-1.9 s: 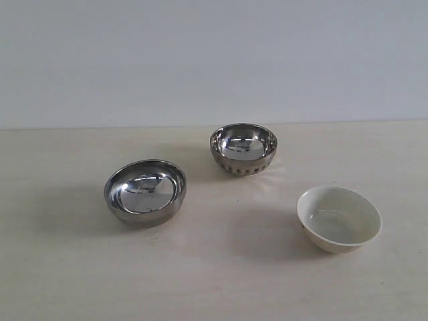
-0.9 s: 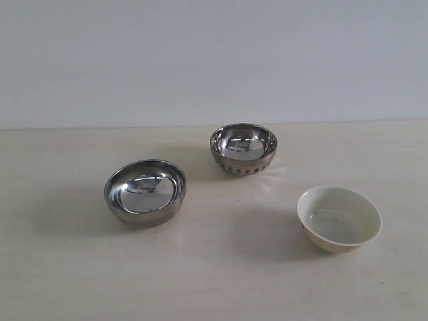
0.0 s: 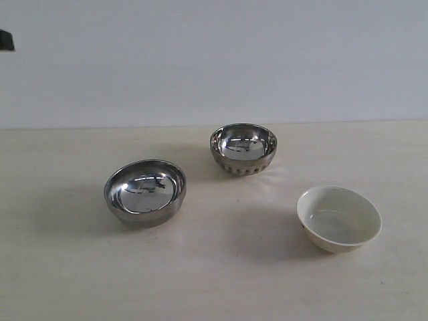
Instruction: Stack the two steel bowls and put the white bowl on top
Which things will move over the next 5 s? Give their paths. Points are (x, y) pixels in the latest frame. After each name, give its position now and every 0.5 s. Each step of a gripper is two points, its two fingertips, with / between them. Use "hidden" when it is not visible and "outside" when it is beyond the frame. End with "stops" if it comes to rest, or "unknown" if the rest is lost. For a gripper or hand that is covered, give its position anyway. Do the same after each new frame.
smooth steel bowl: (145, 193) (145, 193) (145, 193) (150, 191) (158, 187) (210, 215) (219, 233) (219, 236) (219, 242) stops
robot's left gripper: outside (73, 161)/(91, 161) (107, 192)/(144, 199) (128, 195)/(136, 196) (141, 183)/(147, 183) (198, 206)/(204, 207) (201, 221)/(207, 223) (200, 229)/(206, 231) (200, 234)/(207, 235) (195, 233)/(213, 239) (194, 168)/(224, 179)

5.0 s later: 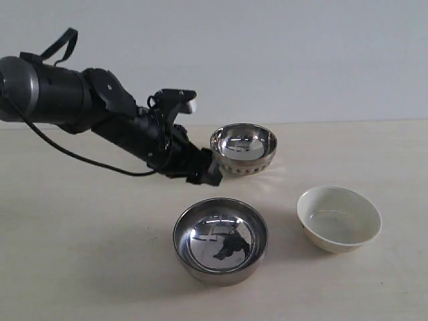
dimpled steel bowl: (243, 149) (243, 149) (240, 148) (239, 146) (241, 132) (236, 109) (222, 111) (210, 167) (202, 215) (205, 223) (211, 227)
robot's left gripper: (194, 168)/(224, 179) (195, 125)/(225, 128) (208, 150)/(235, 154) (221, 161)/(225, 162) (222, 118)/(225, 119) (214, 111)/(217, 111) (201, 100)/(204, 100) (182, 151)/(184, 151) (186, 193)/(189, 194) (184, 208)/(187, 209) (191, 212)/(193, 213)

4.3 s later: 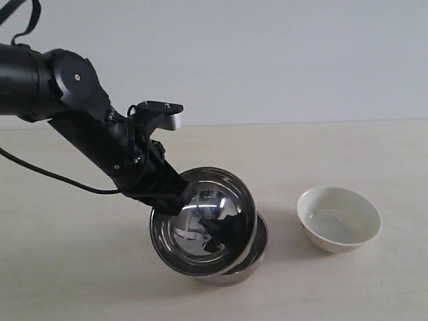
dimpled steel bowl: (203, 222) (209, 226) (214, 229) (217, 231) (217, 233) stops
robot's left gripper: (179, 205)/(181, 206) (190, 205)/(193, 206) (191, 210)/(194, 211) (190, 181)/(213, 189) (233, 180)/(235, 181) (234, 186)/(236, 187) (235, 161)/(237, 162) (199, 92)/(202, 93) (92, 57)/(95, 58) outside outside

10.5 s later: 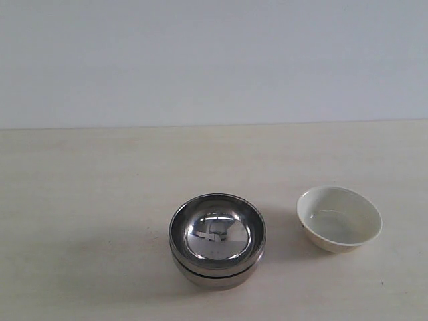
white bowl: (339, 219) (339, 219) (339, 219) (339, 219) (339, 219) (339, 219) (339, 219) (338, 219) (333, 214) (327, 190) (269, 171)
robot's right gripper: outside outside (414, 206)/(414, 206) (376, 215)/(418, 215) (369, 206)/(410, 208) (350, 202)/(390, 203) (345, 230)/(383, 231) (349, 238)/(373, 240) (358, 226)/(360, 226) (367, 185)/(368, 185) (300, 163)/(300, 163)

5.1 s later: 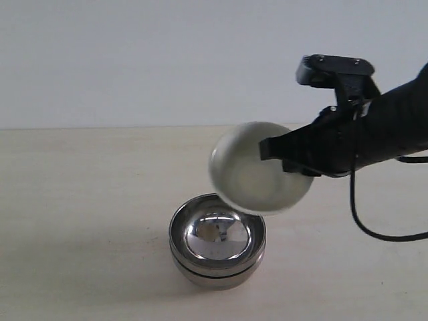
smooth steel bowl: (217, 245) (217, 245) (217, 245) (217, 245) (219, 244) (229, 242) stops
dimpled steel bowl: (217, 236) (217, 236) (217, 236) (217, 236) (219, 236) (229, 234) stops
white bowl: (261, 169) (216, 208) (215, 224) (215, 226) (216, 227) (225, 228) (226, 225) (228, 229) stops
robot's right gripper: (283, 166)/(283, 166) (240, 207)/(240, 207) (240, 219)/(240, 219) (239, 220)/(240, 220) (239, 220)/(239, 220) (224, 217)/(250, 214) (222, 200)/(247, 195) (220, 181)/(245, 174) (212, 197)/(233, 191) (184, 223)/(184, 223) (186, 237)/(186, 237)

